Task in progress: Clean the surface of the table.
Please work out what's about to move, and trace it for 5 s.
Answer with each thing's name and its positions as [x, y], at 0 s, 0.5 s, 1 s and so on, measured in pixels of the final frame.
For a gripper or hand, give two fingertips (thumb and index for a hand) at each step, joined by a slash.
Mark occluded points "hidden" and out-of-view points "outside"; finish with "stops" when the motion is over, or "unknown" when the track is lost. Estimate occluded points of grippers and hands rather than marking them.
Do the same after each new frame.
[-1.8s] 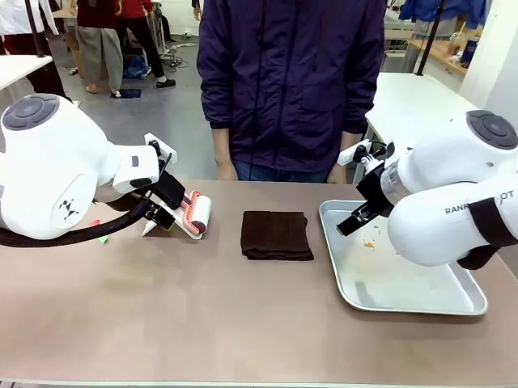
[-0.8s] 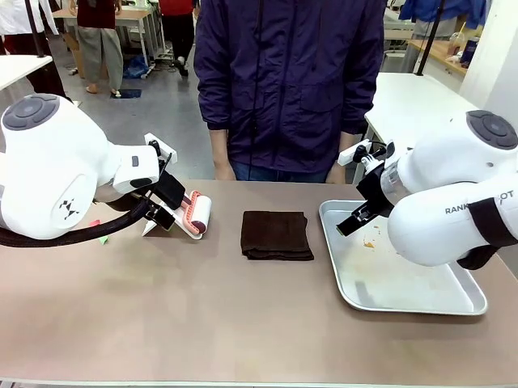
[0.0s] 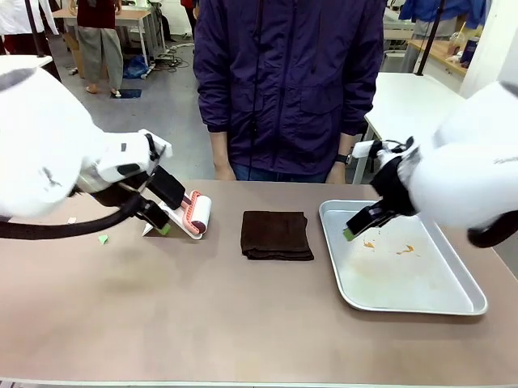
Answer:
robot's left gripper: [165, 231]/[138, 214] [106, 193]/[75, 197] [4, 169]/outside outside outside outside [71, 151]/[44, 166] [124, 159]/[95, 171] [158, 170]/[131, 182] [164, 174]/[137, 186] [171, 183]/[144, 195]
robot's right gripper: [374, 225]/[346, 236] [434, 212]/[407, 199] [501, 193]/[497, 158] outside outside [505, 196]/[495, 165] [422, 181]/[394, 166] [349, 192]/[317, 192] [321, 224]/[287, 220] [315, 227]/[281, 221] [312, 240]/[278, 233]

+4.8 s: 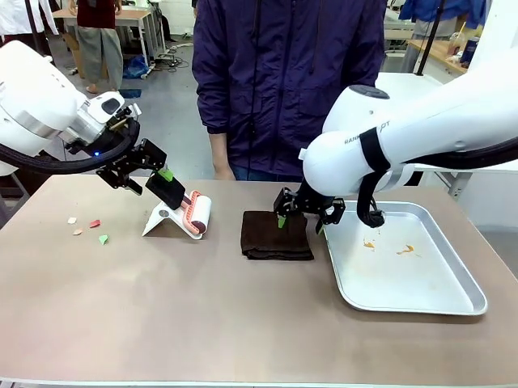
lint roller with black handle: [181, 201] [181, 201] [181, 201] [181, 201] [182, 201] [183, 200] [181, 190] [146, 177] [59, 184] [13, 208] [13, 211]
dark brown cloth: [276, 235] [276, 235] [276, 235] [276, 235] [274, 235] [272, 235] [274, 230] [297, 215] [354, 232] [415, 214] [425, 210]
robot's left gripper: [171, 180]/[144, 192] [172, 182]/[145, 195] [176, 182]/[150, 195] [174, 188]/[159, 195] [170, 188]/[167, 190] [173, 183]/[167, 187] [172, 172]/[166, 177] [130, 158]/[126, 164] [21, 167]/[21, 175] outside outside
robot's right gripper: [315, 232]/[281, 225] [306, 244]/[272, 237] [306, 239]/[273, 231] [296, 239]/[282, 235] [287, 235]/[284, 234] [284, 233]/[280, 232] [281, 225]/[278, 223] [297, 196]/[295, 193] [358, 224]/[356, 221] [422, 202]/[421, 198] [428, 198]/[427, 194]

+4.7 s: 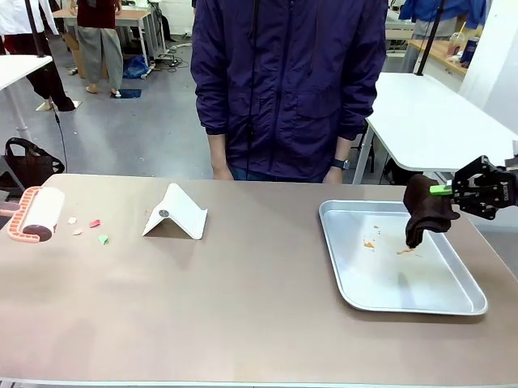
lint roller with black handle: [16, 212] [11, 210] [6, 214] [3, 214] [2, 214] [2, 214] [2, 214] [2, 214] [3, 216] [11, 220] [21, 227]
dark brown cloth: [428, 209] [423, 210] [454, 238] [465, 237] [474, 237] stops
hand on the left: [231, 189]/[226, 200] [231, 189]/[226, 200] [231, 189]/[225, 200] [230, 189]/[225, 200] [230, 188]/[224, 199] [223, 184]/[214, 194] [187, 168]/[163, 177] [158, 155]/[122, 162] stops
robot's right gripper: [431, 197]/[430, 192] [428, 199]/[427, 195] [460, 223]/[459, 219] [483, 222]/[482, 217] stops

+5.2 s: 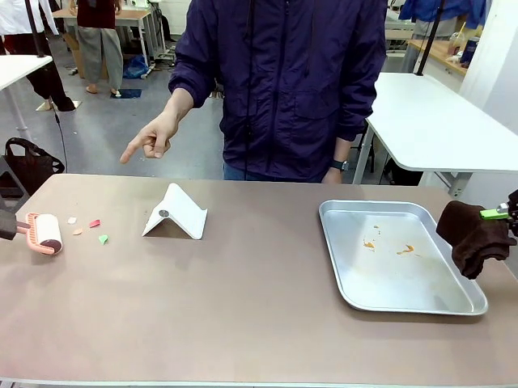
lint roller with black handle: [21, 229] [19, 219] [31, 217] [45, 213] [63, 207] [79, 202] [71, 169] [21, 216] [12, 228] [12, 229] [19, 233]
peach paper scrap: [78, 232] [78, 232] [78, 232] [79, 225] [80, 215] hidden hidden [32, 238] [34, 241] [34, 242] [46, 248]
red paper scrap: [95, 223] [95, 223] [95, 223] [95, 223] [95, 223] hidden [110, 177] hidden hidden hidden hidden
hand on the left: [159, 156]/[122, 162] [155, 158]/[119, 164] [153, 158]/[117, 165] [178, 160]/[152, 165] [209, 168]/[199, 172] [203, 188]/[196, 197] [199, 187]/[193, 198] [209, 187]/[203, 198] [222, 187]/[216, 198] [231, 187]/[225, 198] [233, 187]/[226, 198]
hand on the right: [321, 195]/[327, 206] [320, 195]/[325, 206] [317, 194]/[323, 205] [312, 194]/[317, 205] [308, 195]/[313, 206] [310, 197]/[315, 208] [310, 192]/[316, 204] [309, 183]/[316, 195] [314, 186]/[320, 198] [316, 190]/[323, 201] [317, 191]/[323, 202]
robot's left gripper: outside outside [1, 209]/outside [19, 205]/[14, 213] [41, 201]/[36, 208] [60, 195]/[55, 202] [45, 161]/[43, 169] outside outside outside outside

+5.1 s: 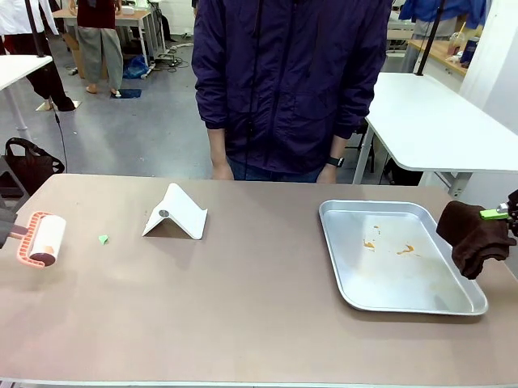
lint roller with black handle: [20, 234] [40, 235] [58, 235] [75, 234] [72, 227] [41, 210] [22, 208] [14, 213] stops
dark brown cloth: [474, 237] [474, 237] [474, 237] [474, 237] [474, 237] [474, 237] [474, 237] [474, 237] [474, 237] [474, 238] [491, 235]
red paper scrap: hidden [69, 247] [84, 248] [105, 249] [114, 246] [86, 226] [58, 221] [44, 227] stops
robot's left gripper: outside [19, 223]/[14, 229] [36, 222]/[31, 227] [61, 223]/[56, 228] [64, 223]/[59, 229] [4, 200]/[3, 208] outside outside stops
robot's right gripper: [482, 222]/[481, 218] [482, 222]/[481, 218] [482, 222]/[481, 218] [482, 222]/[481, 218] [482, 222]/[481, 218] [482, 222]/[481, 218] [482, 222]/[481, 218] [482, 222]/[481, 218] [482, 222]/[481, 218] [482, 223]/[481, 218] [496, 213]/[493, 209]

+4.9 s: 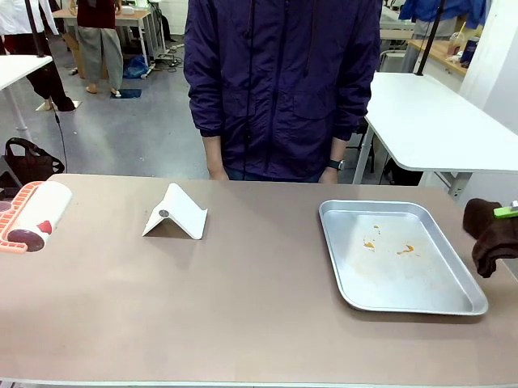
dark brown cloth: [497, 235] [465, 233] [447, 250] [429, 250] [411, 251] [393, 251] [383, 253] [372, 255] [364, 238] [413, 204] [456, 210]
robot's right gripper: [497, 218]/[495, 214] [469, 218]/[465, 215] [448, 236]/[444, 235] [427, 246]/[423, 244] [405, 248]/[401, 246] [382, 245]/[378, 244] [361, 255]/[357, 254] [358, 257]/[355, 257] [369, 227]/[368, 225] [418, 185]/[419, 182] [463, 193]/[465, 190]

